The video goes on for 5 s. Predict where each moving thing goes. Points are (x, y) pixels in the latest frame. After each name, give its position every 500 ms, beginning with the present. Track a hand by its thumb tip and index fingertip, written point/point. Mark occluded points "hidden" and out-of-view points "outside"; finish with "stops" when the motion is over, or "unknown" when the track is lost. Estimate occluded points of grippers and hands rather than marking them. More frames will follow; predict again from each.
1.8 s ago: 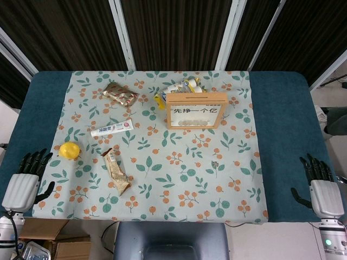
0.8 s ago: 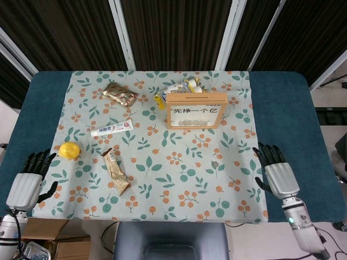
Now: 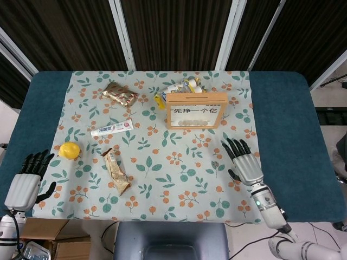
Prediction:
right robot hand: (229, 170)/(222, 144) (225, 171)/(220, 155) (223, 172)/(219, 159) (221, 172)/(217, 160) (220, 171)/(216, 162) (219, 170)/(216, 162) (218, 169)/(216, 163) (218, 168)/(217, 164) (218, 168)/(217, 163) (217, 167)/(216, 161) (216, 166)/(215, 160)

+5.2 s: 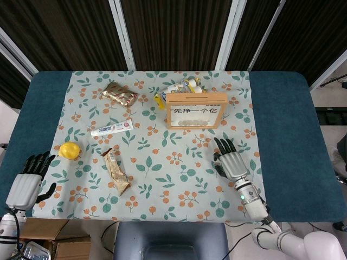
small silver coin: (215, 165) (215, 164) (220, 156) (233, 127) (217, 97) (206, 94) (202, 95) (200, 96) (200, 96) hidden hidden
left robot hand: (55, 183)/(55, 155) (54, 184)/(54, 155) (54, 184)/(54, 155) (55, 183)/(55, 155) (55, 184)/(55, 155) (51, 184)/(51, 156) (51, 184)/(49, 155) (49, 184)/(47, 155) stops
right robot hand: (216, 166)/(215, 160) (216, 164)/(216, 162) (220, 157)/(220, 154) (233, 128)/(234, 125) (217, 98)/(218, 95) (206, 95)/(207, 91) (202, 96)/(203, 92) (200, 97)/(200, 93) (200, 97)/(200, 92) (198, 97)/(196, 82) (214, 104)/(211, 75)

